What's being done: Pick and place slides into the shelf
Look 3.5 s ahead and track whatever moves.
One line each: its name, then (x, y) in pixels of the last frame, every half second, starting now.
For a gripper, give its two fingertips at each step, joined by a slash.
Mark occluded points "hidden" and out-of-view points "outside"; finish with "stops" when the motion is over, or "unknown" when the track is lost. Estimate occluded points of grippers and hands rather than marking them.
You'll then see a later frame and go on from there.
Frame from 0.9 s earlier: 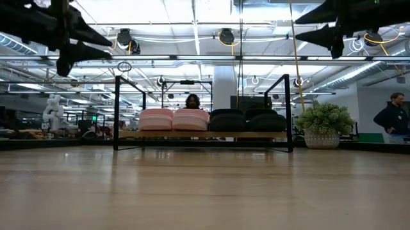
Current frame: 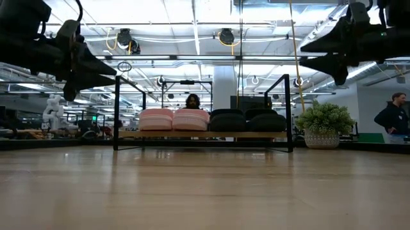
robot's right gripper: (300, 46)/(300, 59) (301, 60)/(301, 72) stops

